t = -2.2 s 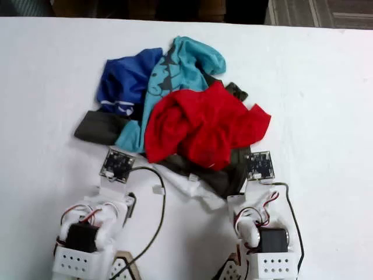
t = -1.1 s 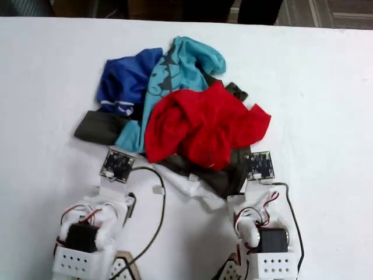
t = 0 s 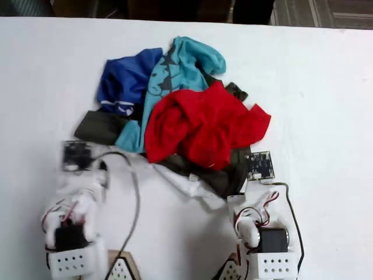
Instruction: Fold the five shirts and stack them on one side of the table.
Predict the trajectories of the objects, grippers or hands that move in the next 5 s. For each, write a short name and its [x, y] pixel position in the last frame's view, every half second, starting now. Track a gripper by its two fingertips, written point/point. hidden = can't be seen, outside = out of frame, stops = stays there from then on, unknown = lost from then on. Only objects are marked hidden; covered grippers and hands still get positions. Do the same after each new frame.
blue shirt: [129, 82] [129, 82] [129, 82] [128, 82] [127, 81] [81, 71] [53, 64] [53, 64] [54, 66] [55, 68] [56, 70]
teal shirt: [171, 87] [171, 87] [171, 87] [170, 86] [169, 85] [100, 86] [58, 87] [57, 90] [50, 102] [46, 112] [47, 118]
red shirt: [203, 126] [203, 126] [198, 127] [192, 128] [186, 129] [89, 138] [31, 143] [32, 148] [31, 161] [28, 171] [27, 174]
dark olive shirt: [179, 135] [179, 135] [176, 135] [172, 136] [168, 137] [84, 143] [34, 147] [34, 148] [32, 156] [29, 164] [27, 169]
white shirt: [185, 166] [185, 166] [183, 167] [180, 168] [178, 169] [99, 176] [51, 180] [51, 181] [51, 186] [50, 189] [49, 189]
left gripper: [95, 163]/[103, 163] [97, 149]/[107, 151] [109, 143]/[119, 147] [122, 141]/[133, 146] [135, 138]/[147, 144] outside outside outside outside outside outside
right gripper: [237, 194]/[245, 194] [237, 194]/[245, 194] [237, 194]/[245, 194] [237, 194]/[245, 194] [237, 194]/[245, 194] [237, 194]/[245, 194] [236, 194]/[244, 194] [229, 187]/[238, 187] [225, 162]/[239, 159] [211, 127]/[230, 121] [191, 106]/[212, 98]

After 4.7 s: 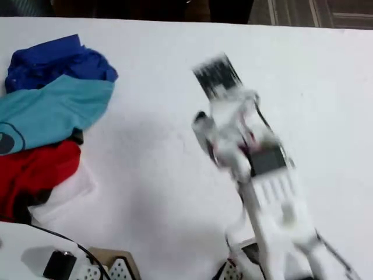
blue shirt: [56, 69] [55, 71] [55, 72] [54, 74] [51, 78] [50, 81] [52, 81] [53, 80] [55, 80] [73, 79] [130, 103]
teal shirt: [46, 114] [48, 121] [49, 127] [51, 133] [36, 148] [30, 155] [34, 153] stops
red shirt: [27, 173] [26, 174] [25, 176] [24, 177] [17, 192] [12, 191] [11, 176] [11, 177] [11, 179] [12, 181] [13, 183]
dark olive shirt: [28, 167] [26, 171] [24, 174] [22, 178] [17, 183] [15, 185] stops
white shirt: [50, 189] [49, 189] [47, 190] [45, 190] [40, 196] [36, 200] stops
left gripper: outside outside outside [7, 139]/[17, 140] outside outside [8, 128]/[16, 130] [24, 117]/[35, 119] [40, 106]/[54, 108] [95, 85]/[106, 88] [152, 88]/[159, 93]
right gripper: [200, 113]/[222, 105] [184, 101]/[205, 93] [167, 89]/[189, 80] [151, 77]/[172, 68] [116, 95]/[134, 83] [109, 101]/[125, 88] [133, 93]/[151, 81] [141, 91]/[160, 81] [150, 89]/[169, 80] [207, 71]/[229, 67] [258, 66]/[281, 66]

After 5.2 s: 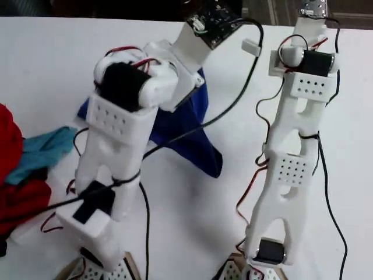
blue shirt: [162, 119] [163, 127] [163, 130] [163, 130] [163, 130] [163, 130] [163, 130] [162, 131] [161, 131] [154, 133] [140, 141]
teal shirt: [34, 155] [34, 155] [31, 157] [26, 161] [26, 156] stops
red shirt: [13, 183] [13, 183] [13, 186] [13, 192] stops
dark olive shirt: [15, 185] [15, 185] [15, 183] [15, 178] stops
left gripper: [172, 97]/[179, 101] [127, 107]/[142, 116] [68, 131]/[83, 141] [2, 163]/[9, 171] [3, 146]/[21, 150] [69, 133]/[88, 143] [141, 139]/[160, 148] [150, 156]/[170, 162] [155, 159]/[165, 162] [129, 150]/[136, 153] [85, 153]/[91, 157]
right gripper: [274, 68]/[296, 69] [258, 65]/[280, 66] [236, 65]/[259, 64] [211, 68]/[234, 63] [244, 135]/[267, 128] [267, 171]/[289, 169] [271, 190]/[292, 190] [269, 195]/[290, 194] [269, 195]/[290, 194] [269, 195]/[290, 194] [235, 161]/[256, 157]

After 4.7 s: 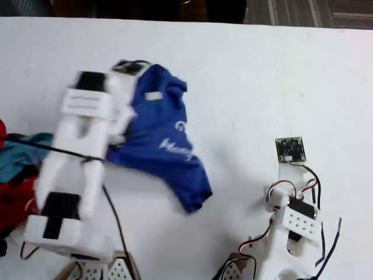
blue shirt: [151, 134] [132, 146] [121, 153] [121, 153] [121, 153] [127, 146] [148, 119] [177, 101] [187, 125] [187, 130] [188, 133]
left gripper: [112, 143]/[119, 147] [67, 160]/[73, 163] [40, 169]/[45, 173] [40, 169]/[45, 173] [39, 169]/[45, 173] [46, 155]/[53, 158] [67, 111]/[74, 115] [95, 88]/[103, 94] [107, 142]/[114, 146] [108, 149]/[114, 153] [108, 153]/[114, 156]
right gripper: [269, 195]/[290, 194] [213, 139]/[233, 133] [166, 99]/[186, 92] [144, 95]/[161, 88] [137, 104]/[147, 99] [155, 88]/[162, 84] [199, 60]/[206, 58] [241, 62]/[249, 61] [238, 123]/[247, 121] [235, 155]/[247, 152] [230, 174]/[244, 169]

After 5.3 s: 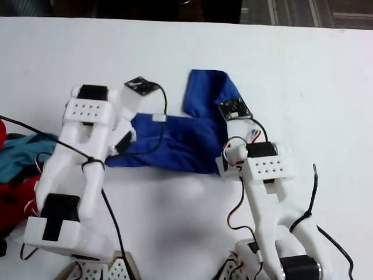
blue shirt: [188, 133] [188, 133] [189, 132] [192, 129] [191, 111] [194, 108] [199, 121] [198, 122] [196, 146] [201, 144] [198, 170]
left gripper: [108, 153]/[114, 156] [108, 153]/[114, 156] [108, 152]/[114, 155] [108, 149]/[115, 153] [112, 106]/[120, 110] [72, 95]/[83, 101] [54, 91]/[65, 99] [38, 86]/[51, 96] [38, 89]/[50, 99] [45, 113]/[57, 121] [50, 121]/[61, 128]
right gripper: [223, 173]/[241, 167] [226, 174]/[243, 170] [238, 161]/[247, 159] [253, 134]/[261, 132] [273, 78]/[283, 76] [304, 51]/[322, 48] [322, 66]/[339, 67] [340, 87]/[357, 89] [348, 114]/[365, 120] [336, 107]/[356, 110] [339, 123]/[358, 126]

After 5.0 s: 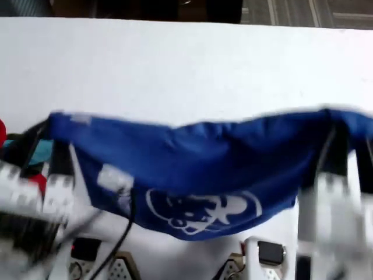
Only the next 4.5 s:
blue shirt: [198, 170] [194, 118] [190, 117] [194, 137] [196, 146] stops
left gripper: [50, 121]/[61, 128] [100, 56]/[109, 60] [100, 64]/[108, 68] [116, 104]/[124, 109] [116, 134]/[124, 137] [114, 146]/[122, 149] stops
right gripper: [339, 123]/[358, 126] [281, 41]/[293, 41] [260, 54]/[269, 54] [257, 89]/[265, 88] [251, 143]/[260, 141] [245, 167]/[256, 163] [240, 176]/[257, 170] [240, 179]/[258, 173] [243, 178]/[258, 173] [245, 178]/[258, 173]

